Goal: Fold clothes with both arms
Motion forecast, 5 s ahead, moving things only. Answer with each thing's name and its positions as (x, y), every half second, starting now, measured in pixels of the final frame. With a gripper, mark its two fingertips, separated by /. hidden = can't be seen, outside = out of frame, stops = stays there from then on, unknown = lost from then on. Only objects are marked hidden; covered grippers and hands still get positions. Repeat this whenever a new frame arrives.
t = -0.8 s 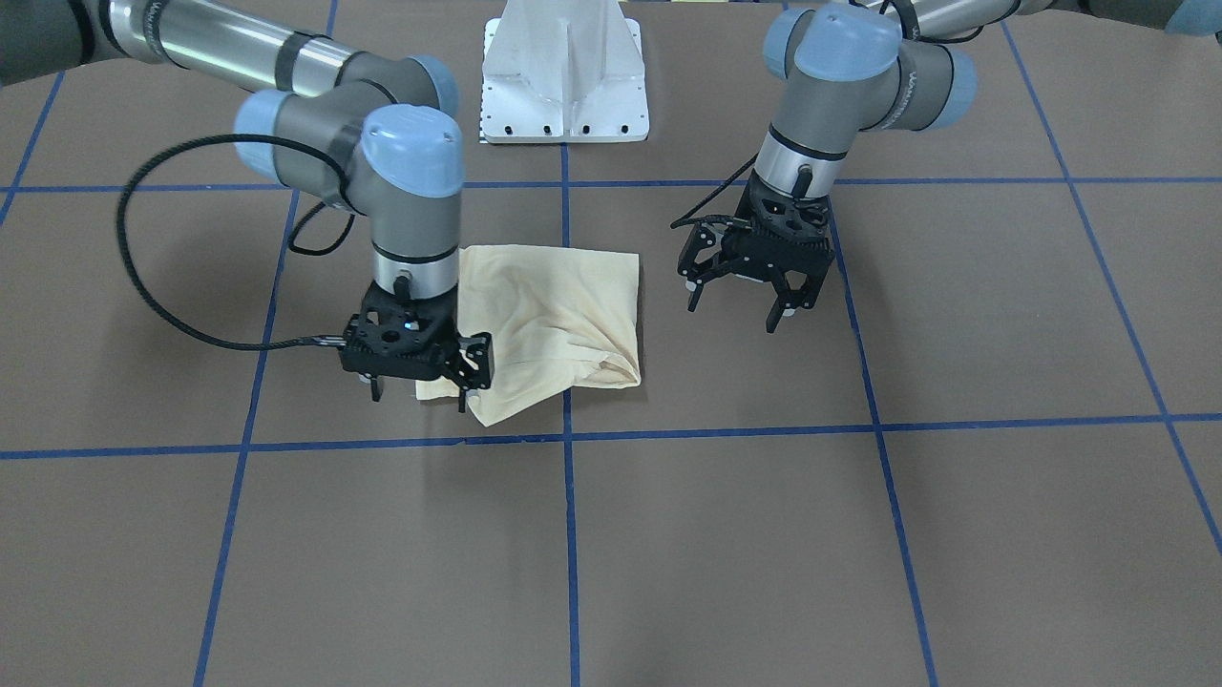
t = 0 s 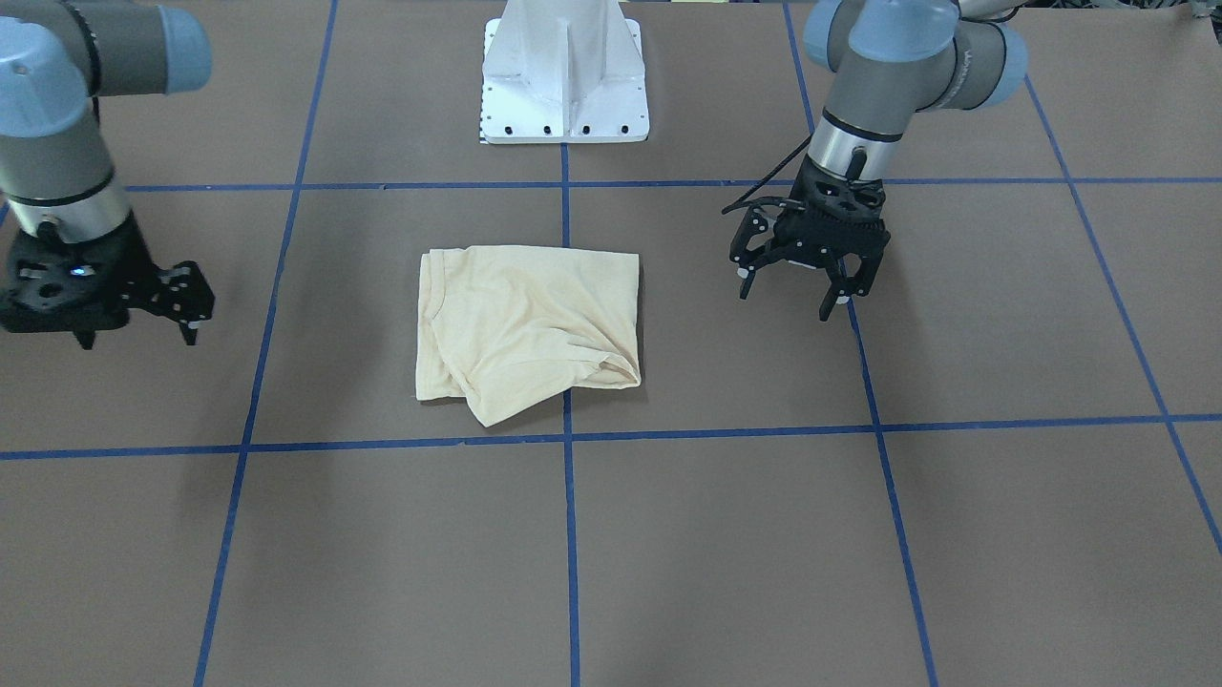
robot's left gripper: (863, 306)/(789, 283) (1058, 275)/(976, 248) outside/(1216, 240) outside outside/(1220, 202) stops
robot's right gripper: (95, 313)/(2, 316) outside outside outside outside outside outside outside outside outside outside

